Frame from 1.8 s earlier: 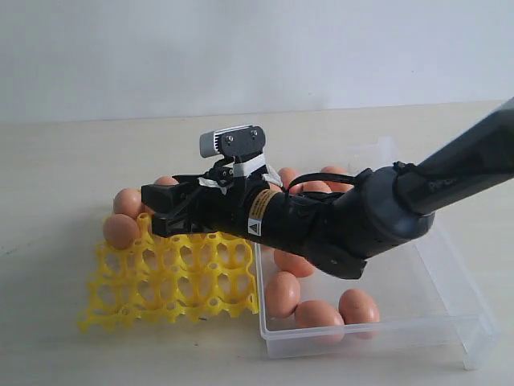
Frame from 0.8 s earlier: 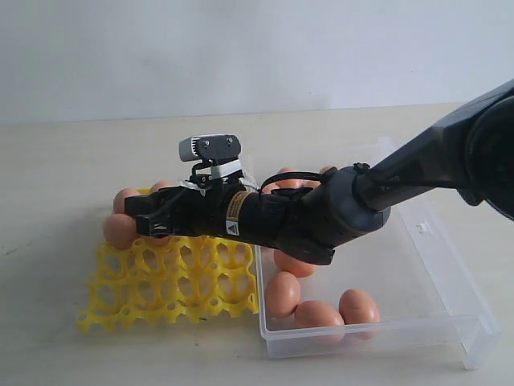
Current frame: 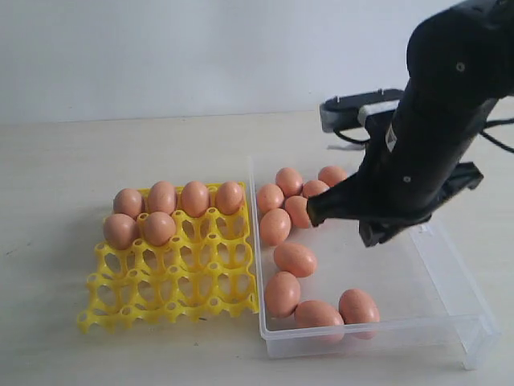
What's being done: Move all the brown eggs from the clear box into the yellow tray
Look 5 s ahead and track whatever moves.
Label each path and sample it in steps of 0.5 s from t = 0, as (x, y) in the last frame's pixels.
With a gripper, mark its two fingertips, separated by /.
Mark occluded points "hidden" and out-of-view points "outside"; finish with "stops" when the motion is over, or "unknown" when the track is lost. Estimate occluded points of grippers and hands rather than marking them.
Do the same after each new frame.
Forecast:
brown egg: (359, 313) (331, 258) (302, 203) (253, 128) (215, 156) (185, 181) (186, 197) (194, 224) stops
brown egg: (295, 260) (300, 251) (304, 243) (308, 236) hidden hidden hidden hidden (308, 236) stops
brown egg: (282, 294) (281, 285) (281, 275) (279, 266) stops
brown egg: (319, 321) (316, 317) (313, 313) (308, 310) (303, 317) (298, 320) (290, 310) (286, 304) stops
robot's right gripper: (365, 232)/(374, 230) (327, 306)/(377, 299) (342, 322)/(381, 313) (234, 150)/(269, 136) (176, 176)/(207, 161) (165, 191)/(195, 185) (165, 198)/(195, 193) (163, 191)/(194, 185) (291, 170)/(292, 169) (314, 239)/(329, 202) (332, 280)/(320, 235)

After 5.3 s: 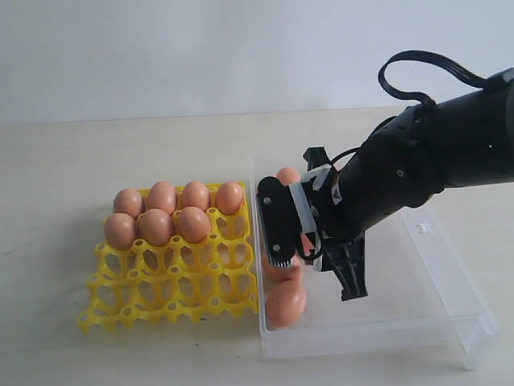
brown egg: (308, 236) (305, 236) hidden (224, 150) (218, 185) (225, 193) (228, 207) (230, 220) stops
robot's right gripper: (312, 262)/(301, 219) (304, 261)/(295, 222) (286, 217)/(295, 184) (207, 151)/(236, 137) (201, 190)/(228, 178) (209, 192)/(236, 179) (210, 201)/(240, 189) (236, 170)/(252, 164) (349, 178)/(351, 177) (326, 165)/(356, 154) (324, 178)/(350, 165)

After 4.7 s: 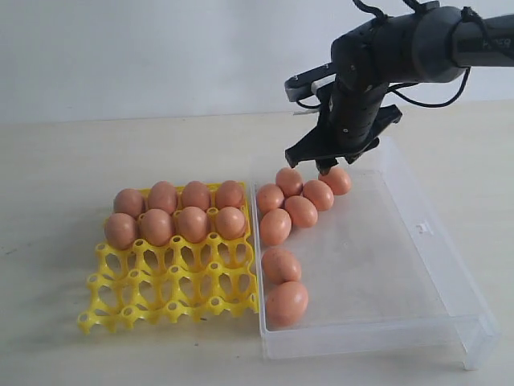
brown egg: (334, 180) (339, 179) (336, 176) (332, 174) (271, 181) (195, 190) (119, 199) (108, 210) (101, 220) (105, 230) (116, 251)
brown egg: (287, 304) (287, 304) (289, 310) (291, 316) stops
robot's right gripper: (322, 172)/(350, 160) (325, 181)/(351, 168) (321, 187)/(348, 170) (320, 190)/(344, 174) (257, 133)/(286, 119) (116, 173)/(151, 156) (98, 213)/(129, 201) (88, 234)/(118, 224) (79, 231)/(109, 225) stops

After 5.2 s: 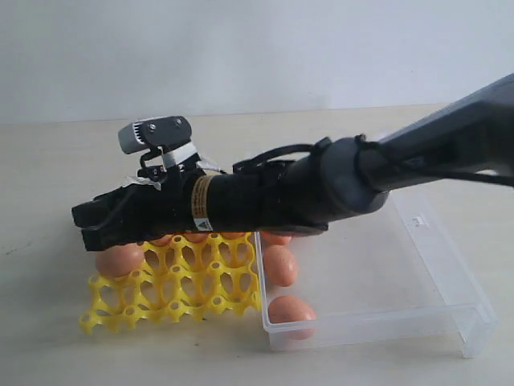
brown egg: hidden hidden hidden (313, 196) (315, 196) hidden hidden hidden (151, 242) (156, 256) (156, 256)
robot's right gripper: (77, 216)/(100, 206) (233, 163)/(260, 152) (308, 178)/(341, 156) (293, 199)/(322, 177) (292, 193)/(316, 176) (179, 162)/(212, 147) (112, 211)/(147, 201) (121, 228)/(154, 219) (123, 237)/(163, 226) (129, 221)/(165, 207) (330, 222)/(332, 221)

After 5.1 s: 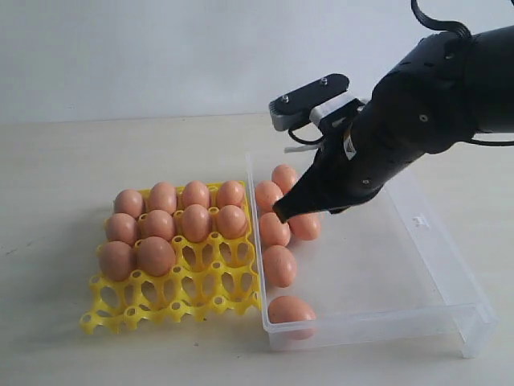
brown egg: (304, 224) (304, 224) (304, 223) (304, 222) hidden hidden hidden (198, 251) stops
brown egg: (279, 266) (279, 266) (279, 267) (278, 268) (278, 267) (278, 267) (278, 267) (278, 267) (278, 267) (277, 262) (276, 254)
robot's right gripper: (317, 204)/(327, 199) (288, 211)/(318, 195) (287, 218)/(316, 202) (288, 227)/(313, 210) (206, 136)/(241, 125) (173, 208)/(205, 199) (174, 236)/(205, 225) (188, 220)/(216, 208) (292, 198)/(295, 198) (271, 264)/(313, 260) (261, 262)/(296, 258)

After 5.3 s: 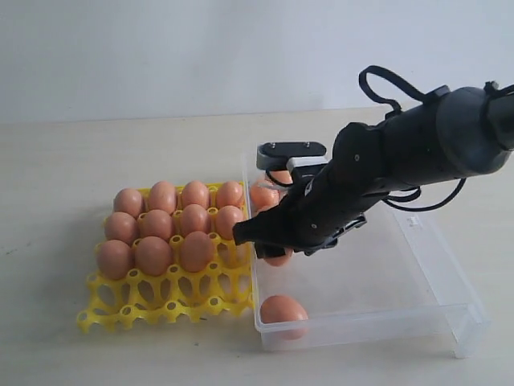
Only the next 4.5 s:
brown egg: (275, 249) (234, 197) (234, 220) (233, 241) (231, 249) stops
robot's right gripper: (259, 253)/(294, 247) (218, 215)/(249, 192) (211, 235)/(240, 209) (205, 242)/(237, 211) (271, 114)/(272, 114) (325, 210)/(347, 190) (324, 233)/(322, 187) (305, 249)/(289, 203) (283, 246)/(269, 204) (274, 225)/(274, 225)

